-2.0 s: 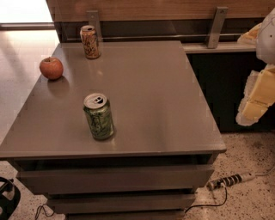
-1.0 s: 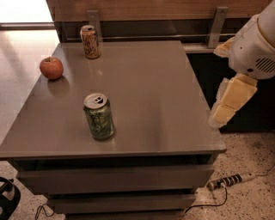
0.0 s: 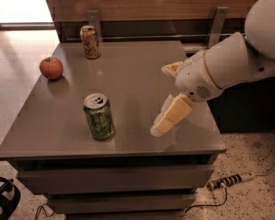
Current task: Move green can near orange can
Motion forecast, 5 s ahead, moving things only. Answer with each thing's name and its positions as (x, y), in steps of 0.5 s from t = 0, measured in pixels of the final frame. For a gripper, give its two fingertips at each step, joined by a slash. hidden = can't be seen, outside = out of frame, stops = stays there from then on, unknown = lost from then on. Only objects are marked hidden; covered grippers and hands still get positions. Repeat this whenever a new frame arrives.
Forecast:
robot gripper with yellow fingers: (155, 132)/(163, 70) (139, 135)/(147, 76) (135, 137)/(142, 79) (126, 135)/(132, 78) (119, 136)/(124, 80) (112, 138)/(117, 82) (105, 141)/(112, 86) (98, 138)/(106, 90) (93, 127)/(99, 100) (92, 125)/(99, 100) (91, 126)/(98, 101)

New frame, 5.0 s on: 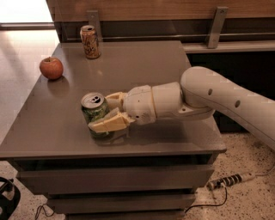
green can: (97, 116) (102, 98) (112, 74) (119, 55) (124, 40) (123, 36) (123, 34) (121, 37) (118, 41) (115, 46) (113, 48)
robot gripper with yellow fingers: (91, 126)/(98, 101) (96, 108)/(104, 85) (106, 82)/(113, 62) (113, 61)/(120, 44) (117, 45)/(125, 33) (116, 39)/(124, 29) (116, 37)/(124, 27) (114, 40)/(121, 30) (111, 43)/(119, 34) (108, 48)/(115, 39) (106, 50)/(113, 40)

